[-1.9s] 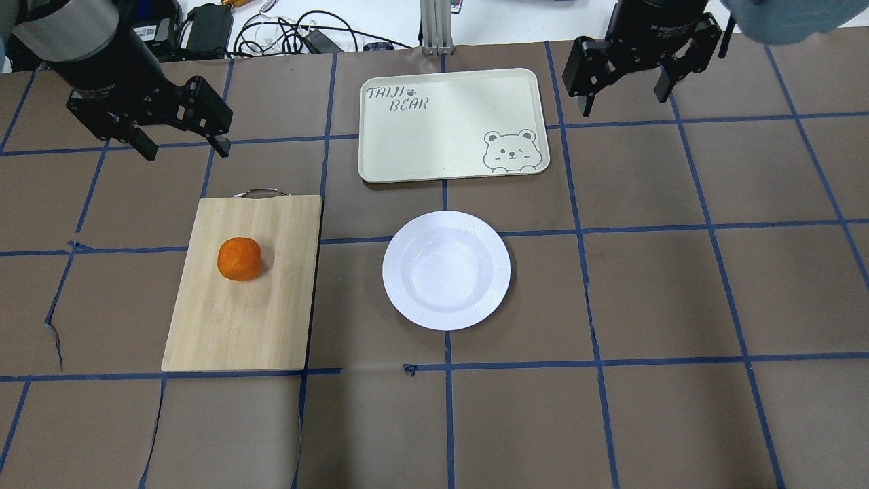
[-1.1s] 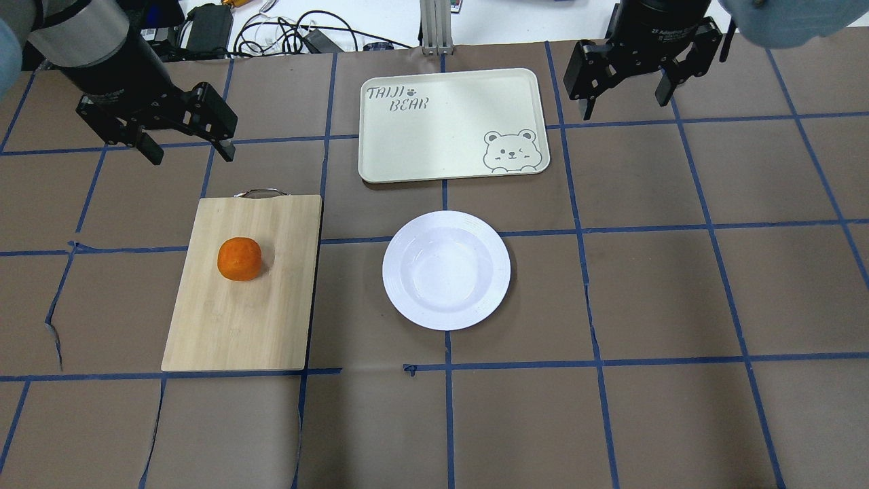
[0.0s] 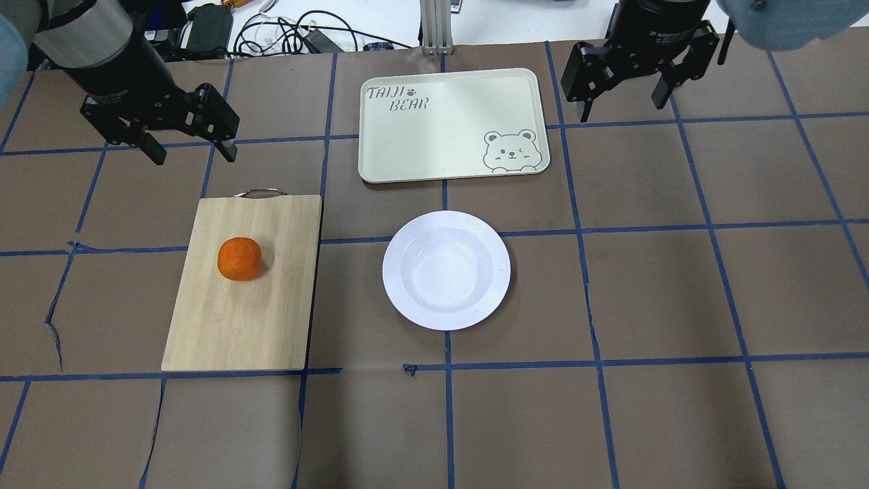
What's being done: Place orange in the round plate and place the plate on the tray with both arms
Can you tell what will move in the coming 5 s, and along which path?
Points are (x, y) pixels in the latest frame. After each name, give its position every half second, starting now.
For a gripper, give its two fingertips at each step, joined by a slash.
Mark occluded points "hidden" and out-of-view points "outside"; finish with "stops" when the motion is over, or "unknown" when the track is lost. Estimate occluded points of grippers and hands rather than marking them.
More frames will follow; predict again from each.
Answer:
orange: (239, 259) (239, 259) (239, 259) (239, 259) (239, 259) (239, 259) (239, 259) (234, 258) (238, 242) (320, 219) (394, 204)
robot's left gripper: (166, 160)/(232, 157) (168, 161)/(233, 158) (166, 167)/(231, 164) (156, 188)/(217, 183) (162, 221)/(218, 213) (193, 245)/(243, 238) (209, 253)/(256, 246) (220, 257)/(256, 251) (217, 228)/(253, 220) (295, 199)/(329, 182) (381, 207)/(413, 187)
robot's right gripper: (582, 116)/(652, 104) (568, 112)/(639, 109) stops

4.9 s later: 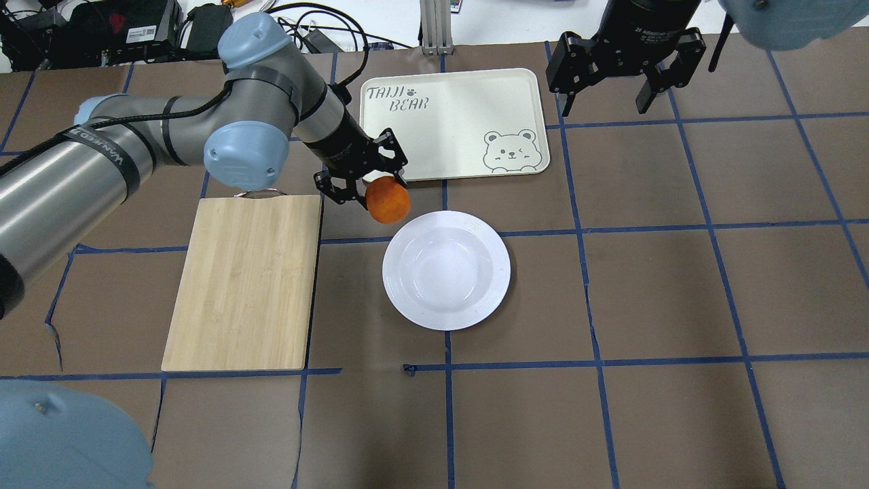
orange: (387, 200) (425, 223) (438, 236) (437, 244) (437, 246) (437, 246) (437, 246) (437, 246) (439, 245) (441, 243) (432, 191)
white round plate: (447, 270) (447, 270) (447, 270) (447, 270) (447, 270) (447, 270) (447, 270) (447, 270) (449, 269) (451, 268) (445, 210)
robot's left gripper: (368, 205)/(400, 185) (419, 229)/(451, 211) (383, 216)/(429, 198) (270, 156)/(321, 144) (180, 154)/(235, 141) (159, 156)/(218, 143) (158, 156)/(217, 142) (159, 158)/(217, 144) (160, 160)/(218, 147) (162, 163)/(220, 150) (165, 168)/(223, 155)
robot's right gripper: (566, 111)/(636, 109) (568, 111)/(638, 109) (570, 112)/(640, 109) (556, 119)/(622, 117) (516, 167)/(569, 171) (486, 234)/(531, 244) (477, 258)/(519, 271) (469, 268)/(509, 281) (475, 276)/(497, 284) (487, 270)/(494, 272) (487, 213)/(490, 214)

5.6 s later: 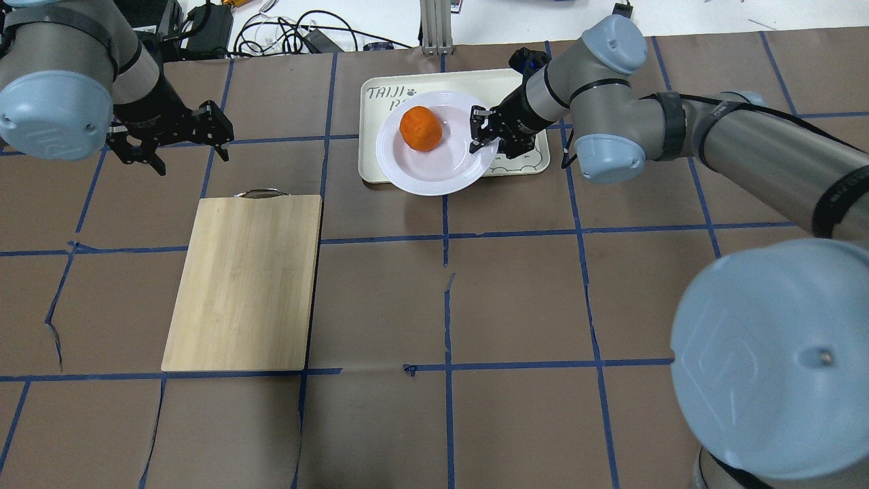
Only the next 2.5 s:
orange: (421, 129) (418, 108) (425, 109) (438, 111) stops
white round plate: (437, 143) (433, 122) stops
robot's left gripper: (166, 170)/(224, 157) (166, 170)/(224, 157) (167, 171)/(224, 157) (167, 170)/(224, 157) (167, 167)/(224, 154) (163, 152)/(222, 139)
robot's right gripper: (473, 148)/(476, 150) (467, 127)/(469, 128) (469, 119)/(486, 128) (483, 75)/(520, 94) (533, 55)/(585, 65) (596, 85)/(667, 78)

